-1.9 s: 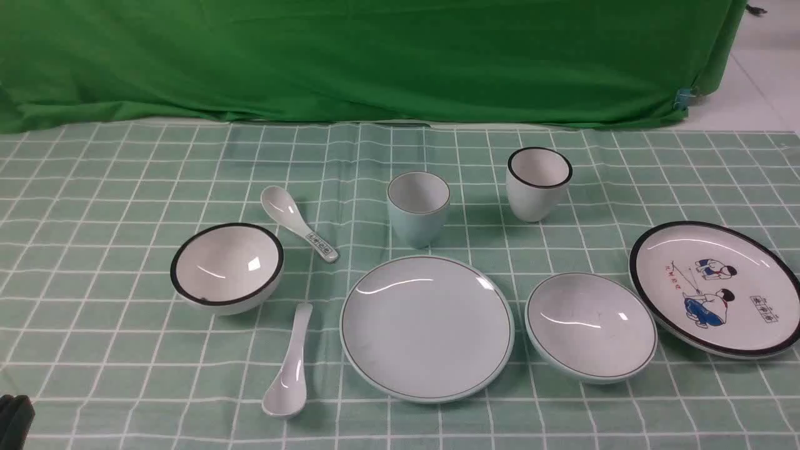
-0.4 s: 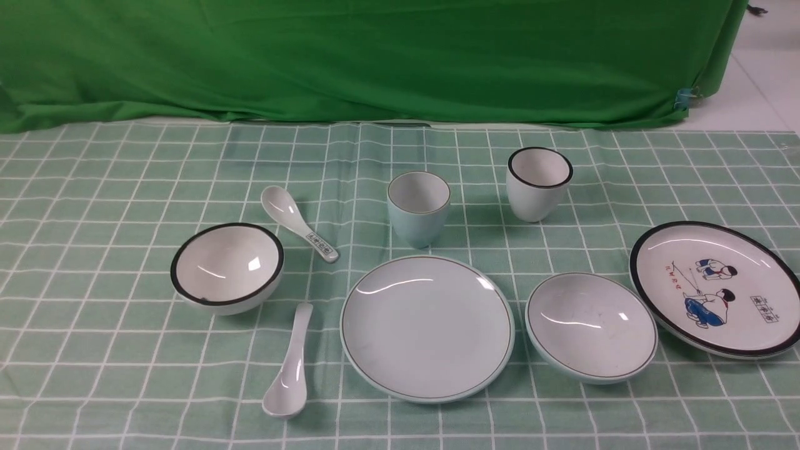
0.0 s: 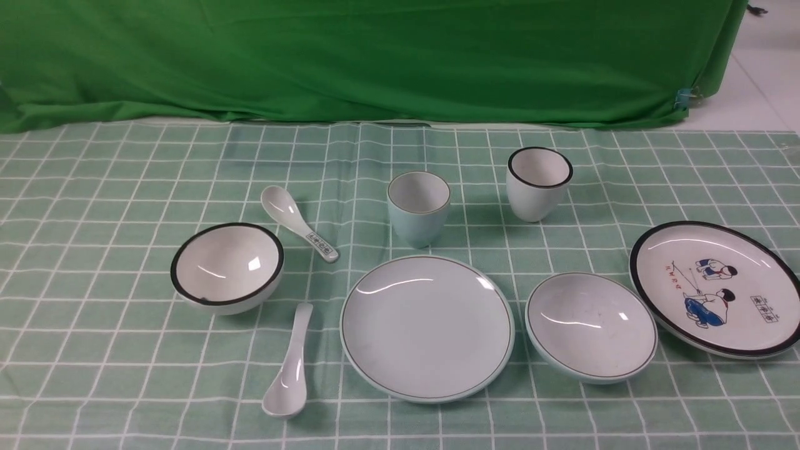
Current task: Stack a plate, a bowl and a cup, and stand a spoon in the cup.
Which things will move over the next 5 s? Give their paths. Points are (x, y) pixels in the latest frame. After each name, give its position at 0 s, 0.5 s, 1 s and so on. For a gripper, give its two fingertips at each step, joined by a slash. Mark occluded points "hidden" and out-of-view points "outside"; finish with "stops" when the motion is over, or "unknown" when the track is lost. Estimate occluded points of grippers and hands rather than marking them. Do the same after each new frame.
pale blue bowl: (590, 328) (590, 328) (590, 328) (584, 312) (539, 254) (477, 280) (436, 299) (429, 302) stops
pale blue cup: (418, 209) (418, 209) (418, 209) (418, 209) (418, 209) (418, 209) (418, 209) (418, 209) (421, 215) (422, 237) (422, 260)
robot's left gripper: outside (187, 340)/(187, 340) (204, 371)/(204, 371) (206, 362)/(206, 362) stops
robot's right gripper: outside (655, 286)/(682, 271) (554, 325)/(592, 300) (533, 358)/(552, 343) (471, 249)/(477, 244) (400, 306)/(405, 301) (378, 320)/(409, 289) (382, 144)/(420, 122) (378, 208)/(409, 186) (397, 178)/(404, 173) (378, 258)/(385, 251)

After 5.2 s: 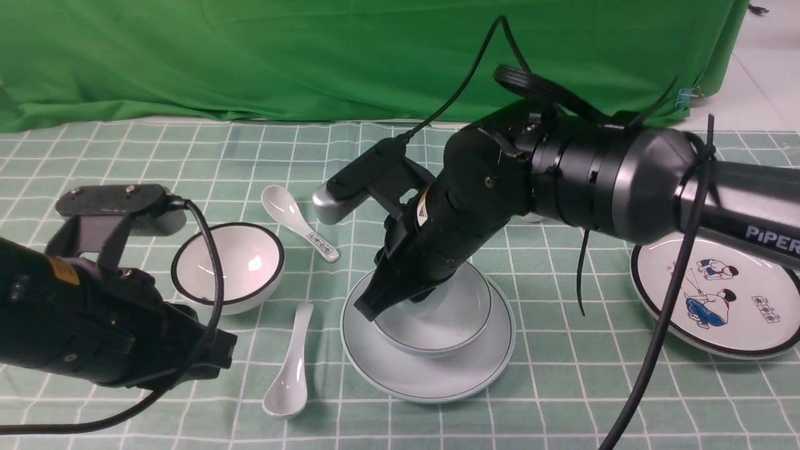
pale blue bowl: (429, 302) (422, 301) (414, 292) stops
plain white ceramic spoon: (290, 365) (290, 365) (290, 365) (290, 365) (290, 365) (290, 365) (288, 364) (278, 360) (395, 198) (430, 185) (438, 213)
robot's left gripper: (209, 361)/(210, 361) (209, 363)/(210, 363) (210, 360)/(211, 361) (210, 357)/(210, 358) (225, 324)/(226, 324) (289, 331)/(290, 331) (281, 334)/(318, 338) (290, 339)/(301, 341) (416, 137)/(428, 139) (469, 145)/(480, 150) (462, 182)/(472, 186)
robot's right gripper: (380, 276)/(387, 269) (384, 282)/(391, 275) (389, 287)/(396, 280) (382, 298)/(408, 276) (469, 185)/(501, 155) outside outside outside outside outside outside

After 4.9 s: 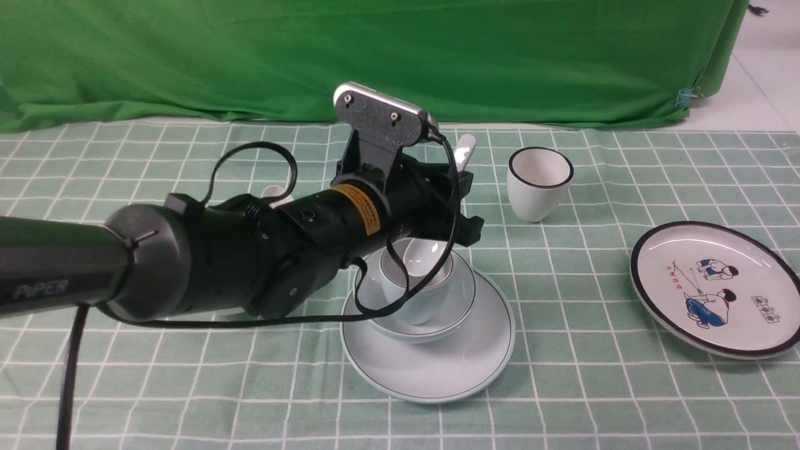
plain white ceramic spoon: (438, 210) (438, 224) (430, 238) stops
robot's left gripper: (462, 179)/(472, 183) (461, 194)/(471, 199) (420, 188)/(446, 199) (235, 216)/(236, 216) (110, 337)/(111, 338) (103, 336)/(104, 337) (8, 357)/(10, 357) (35, 408)/(37, 408) stops

